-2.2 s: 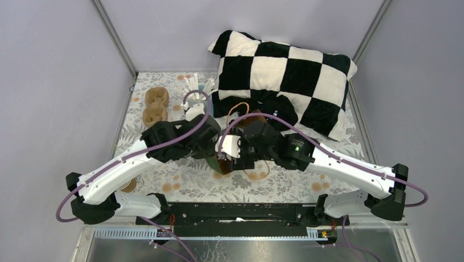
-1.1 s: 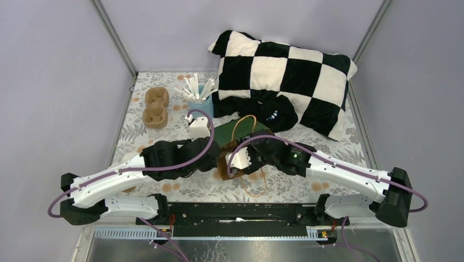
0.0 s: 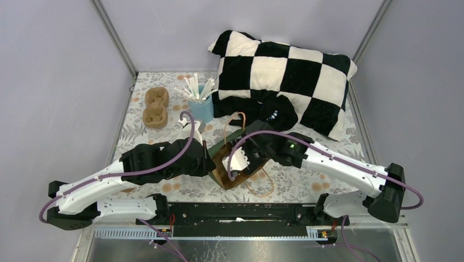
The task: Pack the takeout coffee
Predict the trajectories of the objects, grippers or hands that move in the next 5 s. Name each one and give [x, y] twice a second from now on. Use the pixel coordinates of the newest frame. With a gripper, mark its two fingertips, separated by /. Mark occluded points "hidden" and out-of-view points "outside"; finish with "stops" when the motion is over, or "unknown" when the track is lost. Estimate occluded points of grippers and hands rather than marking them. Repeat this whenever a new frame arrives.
green paper bag: [239, 157] [238, 157] [237, 156] [235, 154] [233, 152] [231, 152] [230, 151] [226, 150] [227, 151] [233, 155] [241, 155]
robot's left gripper: [215, 165]/[215, 165] [217, 168]/[217, 168] [216, 168]/[216, 168] [208, 162]/[209, 162] [205, 162]/[206, 162] [204, 165]/[204, 165] [204, 165]/[204, 165] [201, 165]/[201, 165] [203, 163]/[203, 163] [208, 165]/[208, 165] [214, 162]/[214, 162]
robot's right gripper: [247, 154]/[239, 137] [248, 158]/[239, 142] [245, 153]/[237, 137] [241, 152]/[234, 135] [238, 151]/[232, 134] [235, 148]/[229, 131] [229, 150]/[222, 134] [223, 149]/[217, 133] [224, 149]/[219, 132] [234, 155]/[228, 137] [244, 165]/[238, 144]

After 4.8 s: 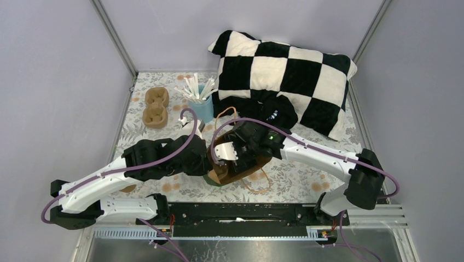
green paper bag: [236, 157] [245, 153] [243, 149] [242, 144] [239, 142] stops
robot's left gripper: [212, 166]/[212, 166] [215, 159]/[215, 159] [214, 156]/[214, 156] [213, 147]/[213, 147] [208, 140]/[216, 137] [186, 110]/[206, 101] [187, 88]/[194, 85] [203, 90]/[211, 89] [202, 96]/[208, 95] [201, 99]/[204, 98] [198, 85]/[198, 85]
robot's right gripper: [242, 161]/[236, 142] [247, 167]/[242, 145] [248, 163]/[246, 138] [250, 126]/[264, 100] [277, 104]/[304, 86] [277, 110]/[302, 92] [279, 115]/[304, 99] [284, 113]/[309, 99] [282, 112]/[307, 98] stops

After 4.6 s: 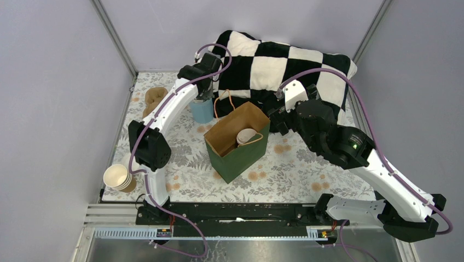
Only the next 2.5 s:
white wrapped straw: hidden hidden [186, 76] [202, 101] [213, 126] [215, 143]
robot's left gripper: [202, 98]/[202, 98] [195, 82]/[195, 82] [180, 70]/[180, 70] [162, 101]/[162, 101] [199, 124]/[199, 124] [206, 124]/[214, 127]
robot's right gripper: [280, 114]/[305, 99] [280, 115]/[305, 100] [279, 117]/[304, 103] [277, 117]/[301, 103] [276, 118]/[301, 106] [281, 118]/[307, 108]

